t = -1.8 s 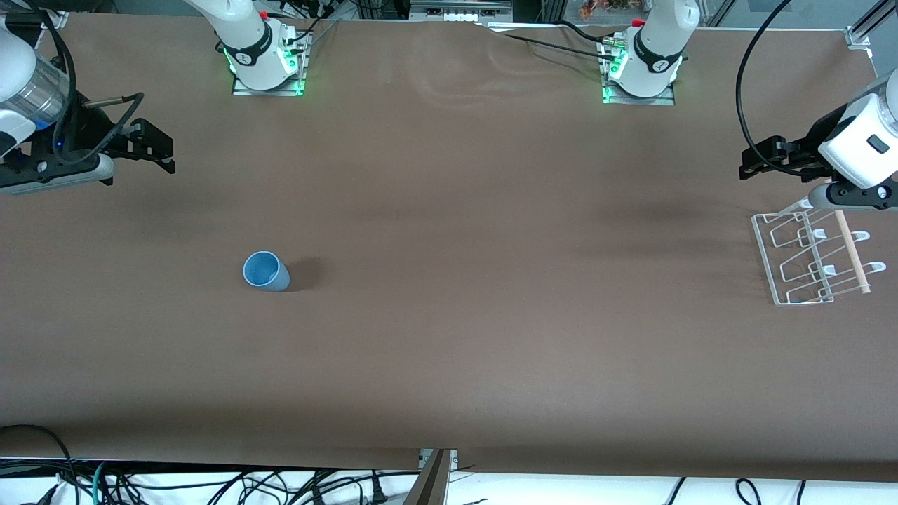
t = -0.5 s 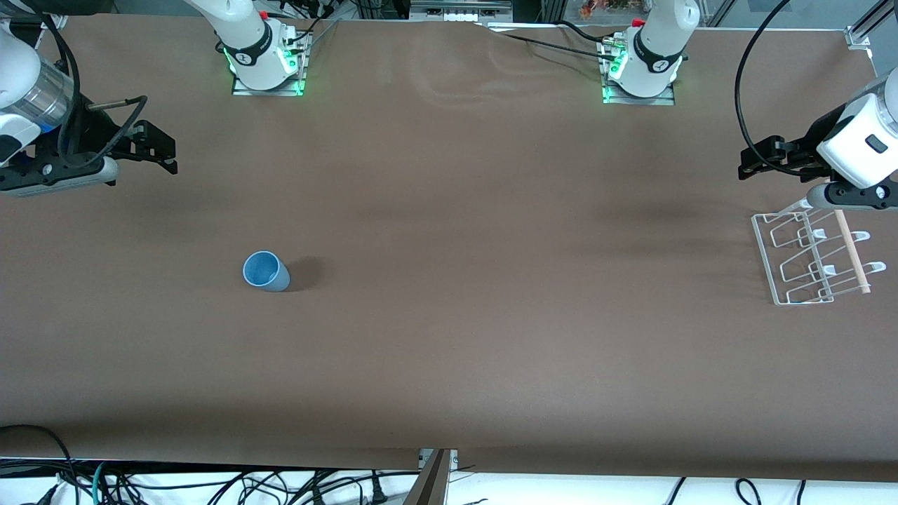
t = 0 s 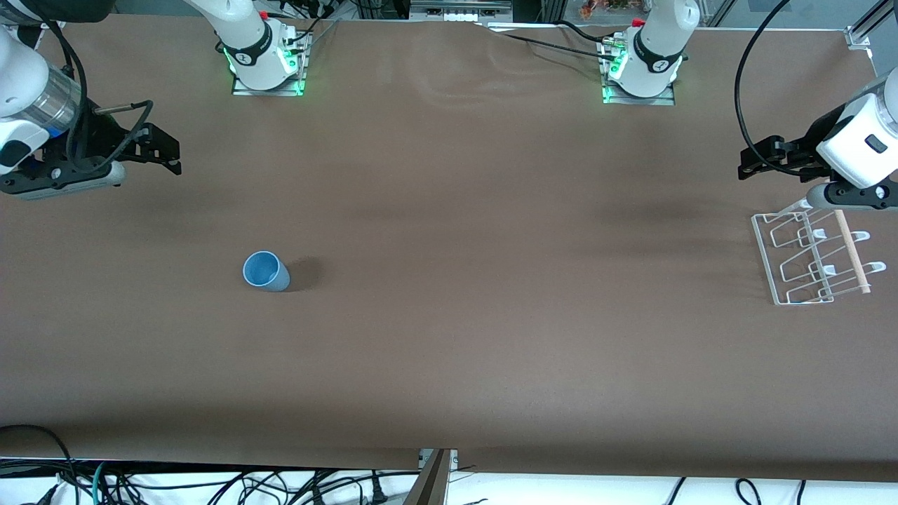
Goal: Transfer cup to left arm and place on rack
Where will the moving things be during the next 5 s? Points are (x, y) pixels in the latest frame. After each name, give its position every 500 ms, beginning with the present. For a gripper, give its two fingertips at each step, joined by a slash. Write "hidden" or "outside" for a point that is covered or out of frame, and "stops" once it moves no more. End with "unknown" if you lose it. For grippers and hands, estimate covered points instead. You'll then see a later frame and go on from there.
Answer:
blue plastic cup: (267, 272) (267, 272) (267, 272) (267, 272) (267, 272) (267, 272) (317, 262) (379, 250) (477, 243) (532, 238) (542, 238)
robot's left gripper: (744, 172)/(801, 174) (744, 172)/(801, 174) (744, 172)/(801, 174) (745, 175)/(804, 177) (745, 176)/(803, 178) (742, 176)/(800, 179) (734, 174)/(791, 178) (701, 173)/(746, 196) (666, 178)/(689, 222) (620, 195)/(626, 243) (612, 219)/(614, 266)
robot's right gripper: (121, 181)/(177, 170) (130, 187)/(184, 176) (172, 223)/(219, 214) (208, 266)/(249, 258) (225, 280)/(262, 273) (248, 278)/(262, 276) (283, 276)/(284, 275) (362, 252)/(364, 252) (465, 237)/(466, 238) (523, 227)/(524, 228) (535, 225)/(536, 227)

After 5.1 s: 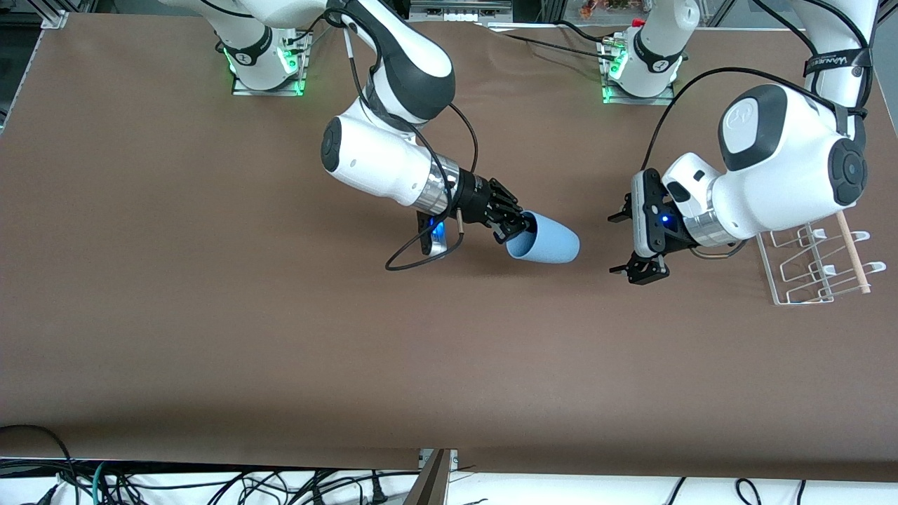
blue plastic cup: (543, 238) (547, 236) (551, 234) (572, 240) (593, 246) (628, 254) (754, 259) hidden hidden hidden (873, 271)
robot's left gripper: (613, 221)/(614, 268) (604, 227)/(609, 276) (574, 219)/(579, 268) (554, 213)/(557, 260) (557, 221)/(561, 259) (630, 237)/(639, 276) (752, 248)/(757, 287) (886, 237)/(893, 277) outside outside (895, 253)/(896, 288)
robot's right gripper: (536, 225)/(536, 227) (542, 222)/(542, 224) (544, 220)/(545, 222) (544, 220)/(545, 222) (544, 219)/(545, 223) (522, 216)/(530, 246) (428, 194)/(453, 228) (303, 177)/(336, 193) (184, 178)/(231, 176) (157, 184)/(209, 177) (146, 188)/(200, 182)

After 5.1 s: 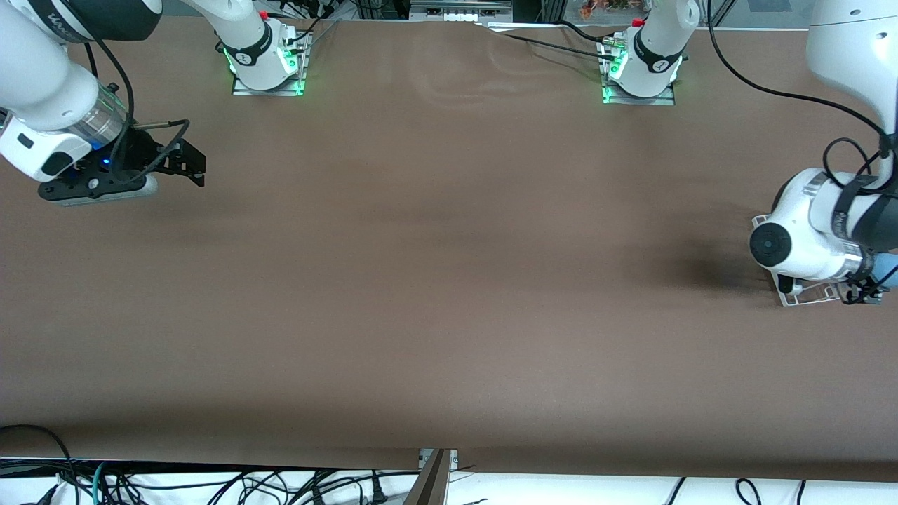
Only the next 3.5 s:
blue plastic cup: (873, 271) (843, 273) (814, 276) stops
robot's left gripper: (891, 253)/(892, 288) (858, 252)/(862, 286) (884, 256)/(897, 301) (872, 245)/outside (779, 218)/(844, 239) (761, 214)/(815, 218) (766, 208)/(819, 209) (748, 206)/(805, 208)
robot's right gripper: (144, 189)/(199, 183) (155, 211)/(210, 203) (167, 213)/(221, 205) (166, 210)/(220, 202) (158, 204)/(213, 195) (160, 195)/(215, 186) (157, 195)/(212, 187) (144, 197)/(198, 190)

